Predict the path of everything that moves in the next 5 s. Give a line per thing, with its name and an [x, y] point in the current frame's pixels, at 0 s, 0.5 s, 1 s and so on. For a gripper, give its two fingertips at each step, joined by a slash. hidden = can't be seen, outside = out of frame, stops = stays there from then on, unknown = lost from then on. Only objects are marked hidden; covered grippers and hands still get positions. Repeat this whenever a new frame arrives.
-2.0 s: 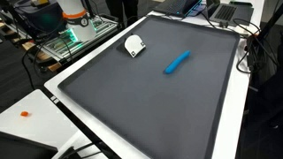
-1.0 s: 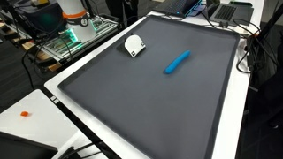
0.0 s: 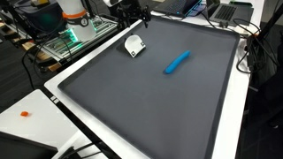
white dough scraper: [134, 45] [134, 45] [134, 45] [134, 45] [135, 45] [135, 45] [136, 45] [137, 46] [138, 46] [139, 43] [144, 30]
gripper: [130, 27]/[146, 27] [128, 30]/[142, 33] [127, 33]/[142, 35] [129, 37]/[144, 38] [131, 40]/[145, 40] [132, 42]/[147, 42] [134, 43]/[147, 43] [139, 45]/[144, 45] [141, 45]/[142, 45] [141, 45]/[142, 45] [145, 31]/[146, 31]

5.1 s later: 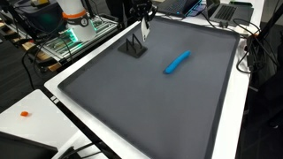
white dough scraper: [145, 29] [158, 19] [167, 20] [168, 21] [171, 21] [179, 24] [186, 30] [188, 39] [189, 44] [189, 47] [189, 49]
gripper: [146, 29]/[147, 28] [156, 18]/[157, 18] [164, 20]/[165, 20] [166, 22]/[166, 21] [168, 20]/[169, 20] [178, 22]/[178, 22] [182, 33]/[182, 32] [185, 40]/[185, 40] [185, 45]/[186, 45] [186, 48]/[186, 47] [186, 50]/[186, 49]

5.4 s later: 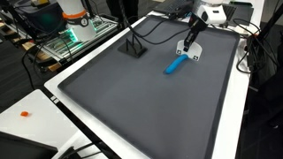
white dough scraper: [189, 50] [188, 51] [186, 49] [185, 44] [190, 39] [187, 42] [185, 46] [184, 48] [183, 51] [183, 52] [183, 53]
gripper: [185, 51]/[186, 51] [184, 52]/[185, 51] [182, 50]/[183, 50] [182, 45]/[182, 44] [187, 40]/[187, 40] [184, 43]/[184, 43] [181, 47]/[181, 47] [180, 49]/[180, 49] [180, 52]/[180, 51] [180, 53]/[180, 52] [179, 54]/[179, 54]

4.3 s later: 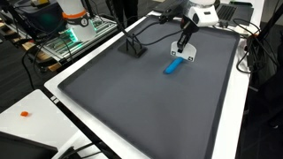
white dough scraper: [183, 52] [183, 52] [182, 53] [181, 53] [181, 51] [183, 49] [186, 46] [186, 47] [183, 50] [180, 52] [179, 54]
gripper: [180, 52]/[180, 52] [179, 53]/[180, 53] [179, 54]/[179, 54] [178, 54]/[178, 54] [178, 52]/[178, 51] [179, 51]/[179, 50] [183, 46]/[183, 46] [182, 48]/[182, 48] [179, 51]/[179, 51] [176, 53]/[177, 53] [175, 54]/[176, 54]

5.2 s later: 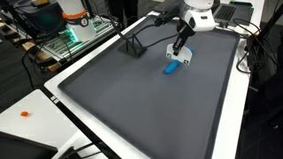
white dough scraper: [179, 54] [178, 55] [178, 56] [178, 56] [178, 55] [179, 53] [180, 52] [178, 55] [176, 57] [175, 59] [175, 60]
gripper: [175, 55]/[175, 55] [175, 56]/[175, 56] [174, 57]/[174, 56] [174, 56]/[174, 56] [174, 56]/[174, 55] [175, 54]/[176, 53] [177, 52]/[177, 52] [174, 56]/[174, 55] [172, 58]/[172, 58] [171, 60]/[172, 59] [171, 61]/[172, 60]

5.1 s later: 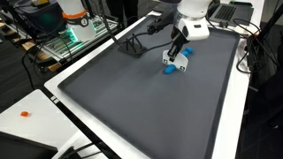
white dough scraper: [175, 61] [175, 61] [174, 61] [173, 59] [173, 56] [172, 48] [167, 38] [158, 34] [150, 36] [145, 39] [141, 42]
gripper: [171, 61]/[171, 61] [171, 62]/[171, 61] [171, 61]/[171, 61] [169, 59]/[170, 59] [169, 58]/[169, 57] [169, 49]/[170, 49] [164, 38]/[165, 37] [156, 33]/[156, 33] [150, 34]/[150, 34] [146, 37]/[146, 37] [142, 41]/[143, 41]

